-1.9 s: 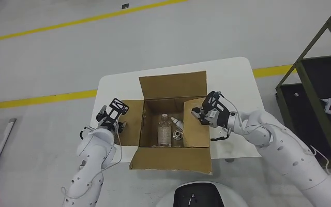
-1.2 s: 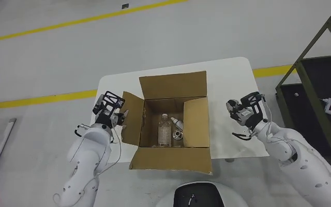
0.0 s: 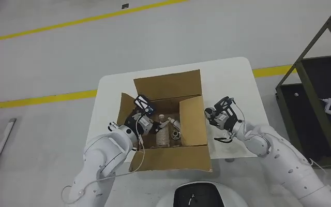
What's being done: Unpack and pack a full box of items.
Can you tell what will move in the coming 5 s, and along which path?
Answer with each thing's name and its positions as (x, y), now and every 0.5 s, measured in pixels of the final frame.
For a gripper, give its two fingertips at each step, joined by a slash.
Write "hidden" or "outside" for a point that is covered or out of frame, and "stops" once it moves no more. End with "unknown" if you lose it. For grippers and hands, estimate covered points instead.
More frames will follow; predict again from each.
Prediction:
robot's left gripper: (144, 99)/(170, 123) (165, 111)/(189, 127) (169, 115)/(190, 125) (170, 124)/(185, 117) (174, 129)/(188, 121) (179, 128)/(189, 118) (190, 119)/(198, 113) (208, 124)/(222, 124) (213, 129)/(229, 131) (213, 129)/(229, 131) (181, 121)/(197, 117)
robot's right gripper: (204, 112)/(204, 112) (200, 114)/(201, 114) (205, 109)/(205, 109) (203, 110)/(204, 110) (202, 114)/(202, 113) (203, 112)/(203, 112) (211, 104)/(226, 96) (224, 97)/(235, 93) (218, 89)/(224, 87) (218, 98)/(219, 98) (221, 103)/(222, 103)

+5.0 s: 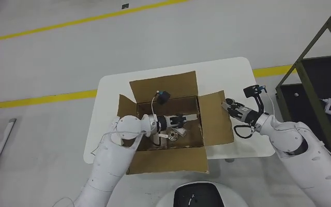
brown cardboard box: (170, 123) (169, 123) (168, 123) (168, 124) (168, 124) (172, 122) (172, 122) (172, 123) (172, 123) (175, 121) (179, 120)
clear plastic water bottle: (161, 133) (160, 134) (159, 134) (158, 135) (158, 135) (162, 133) (157, 134) (155, 135) (157, 135) (160, 127) (161, 117)
small white spray bottle: (177, 128) (176, 128) (175, 128) (175, 128) (175, 128) (179, 127) (178, 127) (178, 127) (178, 127) (181, 126) (183, 125)
round metal flange: (173, 136) (172, 136) (172, 136) (172, 136) (172, 136) (175, 135) (176, 135) (175, 136) (175, 136) (178, 134) (181, 133)
robot's left gripper: (181, 121)/(197, 117) (174, 129)/(192, 123) (171, 126)/(190, 121) (149, 128)/(176, 127) (147, 128)/(174, 128) (147, 125)/(174, 127) (145, 127)/(172, 131) (147, 129)/(172, 133) (152, 128)/(166, 130) (157, 122)/(170, 124) (158, 110)/(172, 111)
robot's right gripper: (221, 103)/(222, 103) (220, 104)/(221, 104) (219, 103)/(219, 103) (219, 103)/(219, 103) (219, 104)/(219, 103) (225, 98)/(225, 98) (223, 100)/(223, 100) (223, 100)/(223, 100) (223, 100)/(223, 100) (225, 97)/(225, 97) (229, 92)/(234, 91)

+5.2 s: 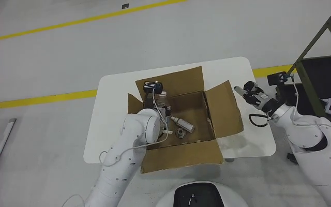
clear plastic water bottle: (161, 114) (157, 107) (136, 108) (128, 110) (122, 108) (112, 123) (109, 134) (114, 140) (118, 142) (121, 144) (121, 144)
robot's left gripper: (155, 106)/(170, 108) (151, 97)/(167, 99) (128, 99)/(144, 98) (124, 104)/(139, 103) (110, 95)/(126, 94) (89, 111)/(106, 110) (102, 128)/(117, 128) (107, 129)/(121, 129) (111, 135)/(124, 135) (113, 136)/(125, 137) (105, 133)/(131, 135)
robot's right gripper: (234, 88)/(246, 86) (230, 77)/(230, 77) (208, 93)/(208, 93) (212, 97)/(212, 96) (204, 97)/(204, 96) (196, 104)/(196, 104) (196, 105)/(196, 105) (199, 104)/(199, 104) (201, 105)/(201, 105) (202, 105)/(202, 105) (197, 106)/(198, 104)

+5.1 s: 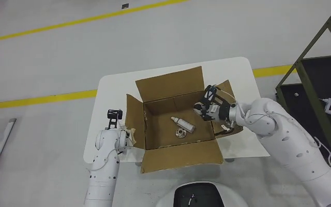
robot's right gripper: (193, 111)/(194, 109) (188, 120)/(188, 119) (186, 120)/(186, 120) (182, 122)/(182, 121) (181, 122)/(181, 122) (180, 129)/(182, 119) (181, 131)/(184, 120) (180, 129)/(183, 119) (176, 128)/(182, 116) (180, 126)/(186, 114) (180, 127)/(185, 116)

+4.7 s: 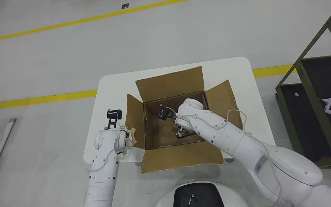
small white spray bottle: (184, 125) (184, 125) (183, 124) (176, 118) (181, 114) (189, 115) (207, 117) (228, 120) (249, 123) (251, 127) (248, 131)
robot's right gripper: (180, 125)/(186, 114) (180, 127)/(185, 117) (180, 127)/(184, 120) (171, 119)/(174, 114) (175, 114)/(177, 109) (188, 117)/(191, 111) (210, 88)/(214, 83) (266, 107)/(273, 106) (249, 122)/(256, 121) (245, 129)/(251, 128) (242, 130)/(248, 129)

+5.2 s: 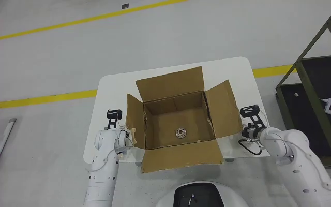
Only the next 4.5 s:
robot's right gripper: (239, 130)/(250, 128) (259, 108)/(270, 107) (223, 102)/(223, 102) (191, 117)/(191, 117) (191, 117)/(191, 117) (189, 117)/(189, 117) (182, 122)/(182, 122) (179, 130)/(187, 126) (170, 134)/(195, 122) (168, 137)/(190, 123)

